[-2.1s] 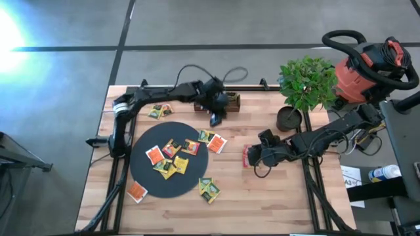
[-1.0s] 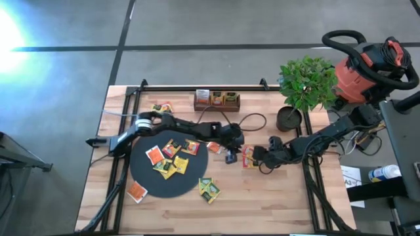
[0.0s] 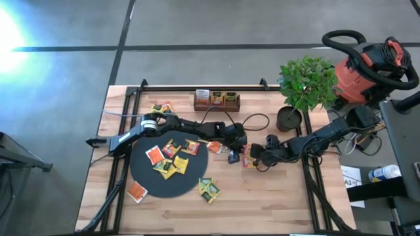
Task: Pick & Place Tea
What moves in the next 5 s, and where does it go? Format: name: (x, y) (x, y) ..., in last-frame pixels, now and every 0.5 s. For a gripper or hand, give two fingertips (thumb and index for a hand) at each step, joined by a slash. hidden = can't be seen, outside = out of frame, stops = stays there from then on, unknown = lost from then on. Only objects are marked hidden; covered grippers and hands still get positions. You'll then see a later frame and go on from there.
human hand: outside outside outside outside outside outside outside outside (235, 234)/(238, 231) (233, 233)/(237, 227) (230, 231)/(235, 223)
robot's left gripper: (244, 150)/(244, 154) (242, 149)/(243, 153) (227, 132)/(227, 136) (203, 121)/(205, 125) (194, 126)/(197, 129) (186, 128)/(189, 131) (173, 127)/(176, 130) stops
robot's right gripper: (254, 153)/(257, 153) (253, 153)/(253, 153) (249, 144)/(249, 144) (235, 125)/(235, 125) (224, 118)/(224, 118) (218, 102)/(218, 102) (218, 98)/(218, 98) (218, 99)/(218, 99) (219, 101)/(219, 101) (217, 101)/(217, 101) (216, 98)/(216, 94)

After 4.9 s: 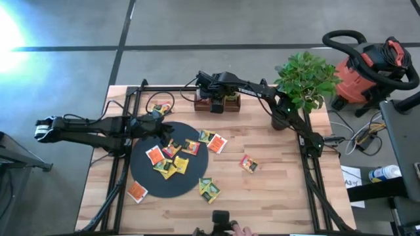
robot's left gripper: (172, 127)/(175, 129) (172, 126)/(175, 129) (174, 126)/(176, 129) (179, 134)/(181, 137) (180, 155)/(181, 158) (186, 174)/(186, 178) (192, 185)/(191, 190) (197, 189)/(196, 194) (200, 193)/(199, 197) (202, 194)/(202, 198) (207, 193)/(206, 197)
robot's right gripper: (215, 99)/(216, 95) (209, 88)/(210, 82) (210, 122)/(211, 117) (211, 141)/(212, 136) (214, 177)/(216, 173) (214, 205)/(215, 201) (213, 196)/(216, 194) (215, 189)/(218, 187) stops

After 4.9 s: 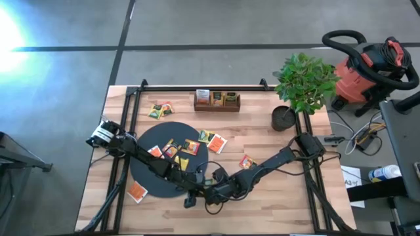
green and yellow tea bag: (211, 194) (211, 193) (210, 192) (210, 192) (211, 192) (211, 192) (212, 192) (213, 189) (215, 171) (216, 148) (220, 131)
robot's left gripper: (206, 193)/(205, 198) (208, 193)/(207, 198) (204, 193)/(203, 198) (204, 194)/(204, 198) (208, 196)/(207, 200) (207, 199)/(206, 203) (207, 199)/(207, 203) (207, 196)/(206, 200) (210, 170)/(210, 175) (204, 155)/(205, 160) (194, 133)/(195, 135)
robot's right gripper: (213, 190)/(215, 188) (216, 187)/(218, 185) (219, 193)/(222, 191) (216, 196)/(221, 194) (219, 194)/(224, 192) (213, 197)/(218, 195) (218, 202)/(220, 201) (217, 193)/(217, 193) (221, 172)/(221, 172) (218, 152)/(218, 152) (225, 135)/(225, 135)

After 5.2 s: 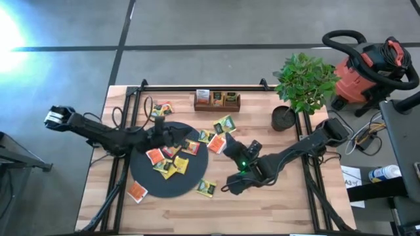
green and yellow tea bag: (224, 125) (223, 123) (224, 122) (223, 122) (223, 123) (222, 123) (221, 130) (218, 141) (216, 153) stops
robot's left gripper: (192, 129)/(192, 129) (204, 129)/(204, 129) (213, 130)/(213, 130) (217, 127)/(217, 127) (219, 126)/(219, 126) (220, 125)/(220, 125) (213, 142)/(213, 142) (199, 155)/(199, 155) (205, 154)/(205, 154) (208, 154)/(208, 154) (209, 154)/(209, 154)
robot's right gripper: (227, 132)/(227, 132) (226, 130)/(226, 130) (226, 129)/(226, 129) (226, 129)/(226, 129) (225, 129)/(225, 129) (223, 131)/(223, 131) (217, 144)/(222, 142) (215, 157)/(219, 152) (212, 156)/(215, 150) (211, 158)/(213, 152) (213, 155)/(213, 155)

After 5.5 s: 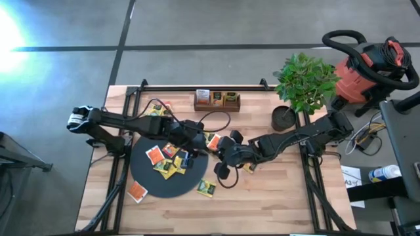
green and yellow tea bag: (215, 153) (211, 149) (206, 146) (206, 146) (204, 146) (203, 144) (201, 144) (201, 146) (201, 146) (207, 147) (219, 146)
robot's left gripper: (208, 151)/(206, 156) (202, 141)/(201, 146) (195, 137)/(194, 142) (196, 141)/(194, 145) (198, 143)/(197, 147) (202, 145)/(201, 149) (205, 150)/(204, 151) (204, 151)/(204, 152) (202, 151)/(202, 152) (209, 152)/(209, 152) (221, 150)/(221, 151)
robot's right gripper: (214, 152)/(214, 152) (214, 149)/(214, 149) (208, 145)/(208, 145) (209, 145)/(209, 145) (207, 147)/(207, 147) (205, 143)/(205, 143) (205, 142)/(205, 142) (204, 146)/(206, 144) (214, 149)/(217, 143) (215, 139)/(218, 133) (222, 144)/(224, 138)

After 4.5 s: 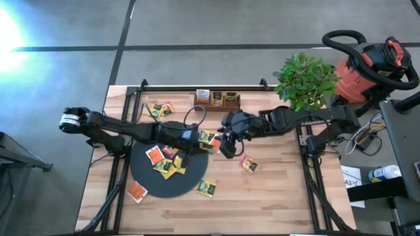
green and yellow tea bag: (207, 147) (219, 146) (223, 147) (223, 147) (223, 147) (224, 147) (228, 142) (228, 124) (228, 106) (228, 99) (229, 99)
robot's left gripper: (209, 152)/(209, 152) (221, 150)/(221, 151) (225, 149)/(225, 150) (225, 149)/(225, 150) (223, 151)/(223, 151) (224, 150)/(223, 152) (212, 143)/(213, 147) (191, 140)/(192, 144) (177, 124)/(179, 127) (173, 116)/(176, 119) (173, 116)/(176, 118)
robot's right gripper: (215, 139)/(218, 133) (222, 144)/(224, 138) (226, 148)/(227, 143) (225, 149)/(225, 147) (224, 149)/(224, 148) (225, 147)/(225, 147) (230, 142)/(230, 142) (231, 114)/(231, 114) (232, 101)/(232, 101) stops

